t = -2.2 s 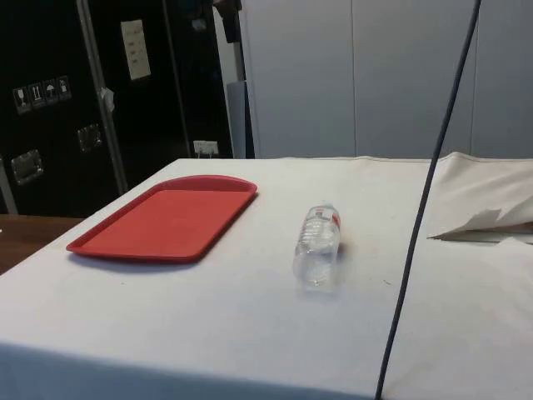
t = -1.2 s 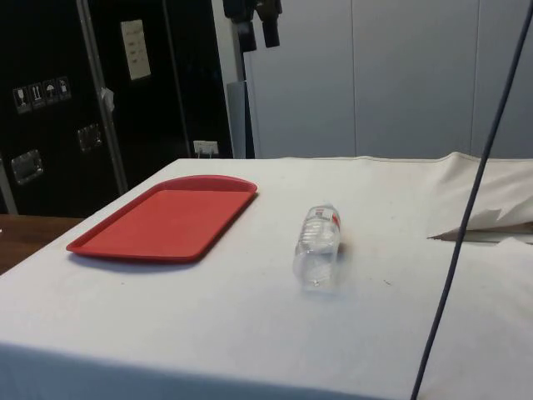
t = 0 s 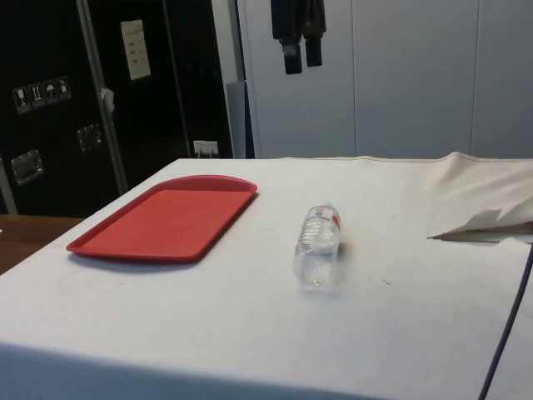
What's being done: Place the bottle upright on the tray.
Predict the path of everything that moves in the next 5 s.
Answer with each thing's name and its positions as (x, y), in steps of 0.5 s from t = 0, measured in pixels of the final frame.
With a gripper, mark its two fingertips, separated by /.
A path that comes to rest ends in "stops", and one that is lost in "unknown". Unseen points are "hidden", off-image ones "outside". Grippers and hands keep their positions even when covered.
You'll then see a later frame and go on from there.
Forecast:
black two-finger gripper: (294, 72)/(315, 65) (295, 78)/(315, 68) (291, 92)/(316, 81) (287, 106)/(317, 93) (284, 117)/(318, 104) (281, 125)/(320, 112) (279, 131)/(323, 118) (278, 135)/(326, 123) (278, 141)/(329, 129) (278, 147)/(332, 136) (277, 154)/(335, 143)

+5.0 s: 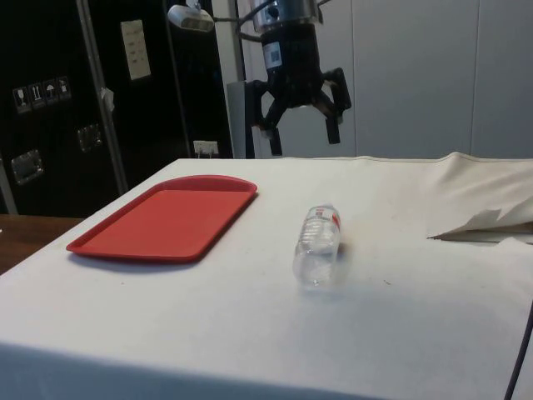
black two-finger gripper: (277, 154)/(335, 143) (277, 162)/(337, 150) (276, 173)/(336, 161) (274, 183)/(335, 172) (268, 183)/(330, 175) (261, 180)/(322, 174) (258, 178)/(321, 175) (264, 182)/(327, 176) (269, 188)/(332, 179) (276, 191)/(337, 181) (282, 194)/(341, 184)

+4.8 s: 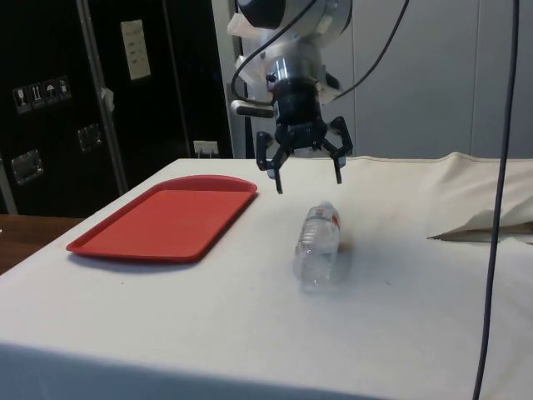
clear plastic water bottle: (318, 242) (318, 242) (318, 242) (318, 242) (318, 242) (318, 242) (318, 242) (318, 242) (319, 242) (321, 239) (317, 226)
black two-finger gripper: (281, 193)/(340, 182) (283, 196)/(341, 188) (281, 202)/(340, 196) (283, 210)/(341, 207) (286, 217)/(342, 212) (290, 223)/(346, 217) (294, 228)/(350, 222) (296, 234)/(352, 228) (299, 235)/(349, 230) (306, 233)/(338, 230) (304, 221)/(332, 218)

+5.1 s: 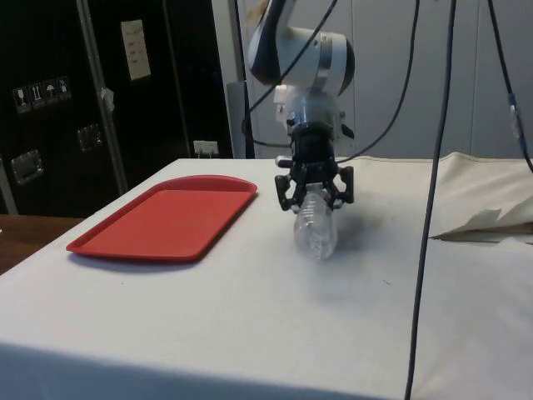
clear plastic water bottle: (316, 223) (308, 204) (300, 183) (286, 166) (269, 154) (254, 146) (240, 145) (227, 141) (216, 135) (206, 130) (200, 128)
black two-finger gripper: (303, 218)/(331, 216) (298, 199)/(324, 198) (291, 179)/(316, 177) (278, 160)/(303, 159) (262, 147)/(287, 146) (248, 139)/(273, 139) (234, 136)/(259, 137) (221, 131)/(245, 132) (210, 125)/(232, 126) (201, 118)/(222, 120) (194, 115)/(215, 118)

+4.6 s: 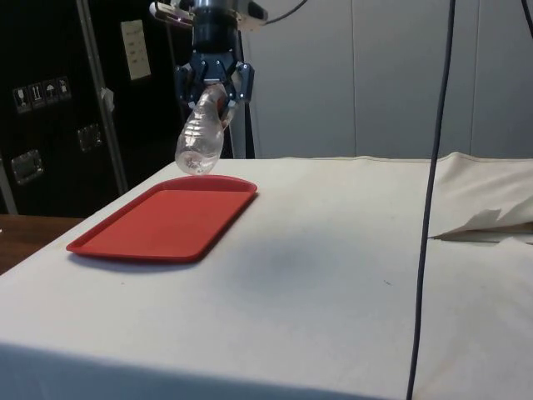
clear plastic water bottle: (204, 129) (198, 128) (193, 127) (187, 126) (181, 124) (177, 123) (176, 119) (176, 116) (177, 113) (178, 114) (180, 119)
black two-finger gripper: (199, 117)/(220, 119) (193, 115)/(213, 118) (187, 113)/(207, 116) (180, 111)/(200, 115) (174, 110)/(193, 113) (172, 109)/(188, 112) (172, 108)/(186, 111) (172, 107)/(185, 110) (174, 106)/(186, 109) (175, 107)/(186, 110) (177, 113)/(187, 116)

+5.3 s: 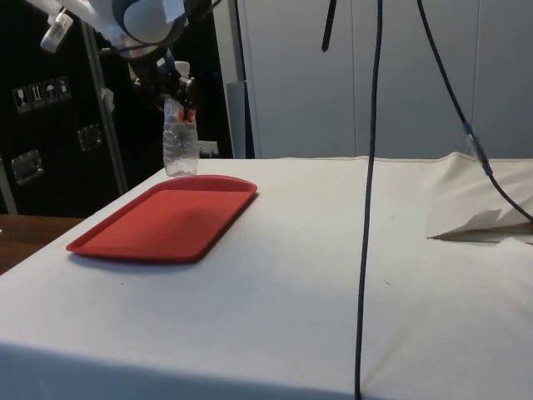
clear plastic water bottle: (181, 123) (182, 133) (182, 141) (180, 147) (178, 152) (181, 156) (183, 159) stops
black two-finger gripper: (178, 116)/(187, 119) (181, 127)/(189, 130) (181, 132)/(188, 137) (179, 137)/(186, 142) (177, 143)/(183, 148) (180, 146)/(186, 152) (182, 149)/(188, 154) (183, 150)/(189, 155) (184, 150)/(191, 156) (185, 148)/(194, 157) (186, 146)/(196, 158)

